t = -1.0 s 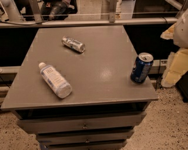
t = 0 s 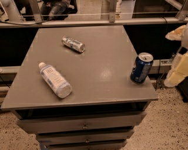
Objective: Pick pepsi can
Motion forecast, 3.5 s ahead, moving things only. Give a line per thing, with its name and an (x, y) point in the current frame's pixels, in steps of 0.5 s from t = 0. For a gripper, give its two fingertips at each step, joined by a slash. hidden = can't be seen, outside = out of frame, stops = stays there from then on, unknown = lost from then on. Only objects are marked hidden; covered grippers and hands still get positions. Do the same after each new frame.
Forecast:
blue pepsi can: (142, 68) (142, 68) (142, 68) (142, 68) (142, 68) (140, 65) (135, 62) (127, 47)
robot gripper: (166, 84)/(166, 37) (166, 82)/(171, 39) (160, 83)/(172, 47) (148, 84)/(164, 56) (137, 83)/(151, 63) (131, 76)/(141, 66) (125, 72)/(135, 63) (118, 60)/(128, 50)

